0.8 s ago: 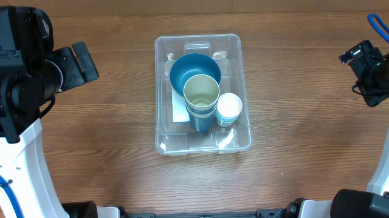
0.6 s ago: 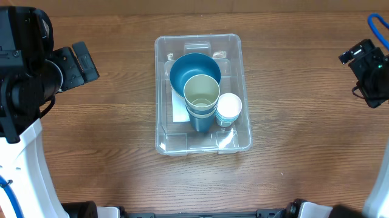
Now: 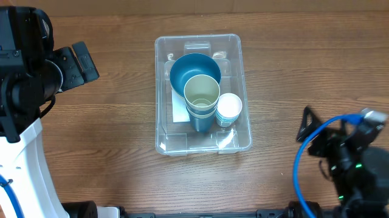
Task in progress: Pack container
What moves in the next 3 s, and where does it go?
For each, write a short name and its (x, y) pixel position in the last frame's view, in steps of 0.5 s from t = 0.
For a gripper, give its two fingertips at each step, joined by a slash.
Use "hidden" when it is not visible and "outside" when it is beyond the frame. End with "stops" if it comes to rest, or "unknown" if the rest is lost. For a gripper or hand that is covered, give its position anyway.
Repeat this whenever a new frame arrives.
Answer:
left gripper: (78, 71)/(78, 71) (77, 72)/(77, 72) (76, 73)/(76, 73) (82, 81)/(82, 81) (111, 116)/(109, 117) (122, 131)/(120, 131) (121, 129)/(119, 129)
right gripper: (306, 107)/(309, 107) (295, 119)/(297, 118) (284, 130)/(286, 130) (275, 139)/(277, 139) stops

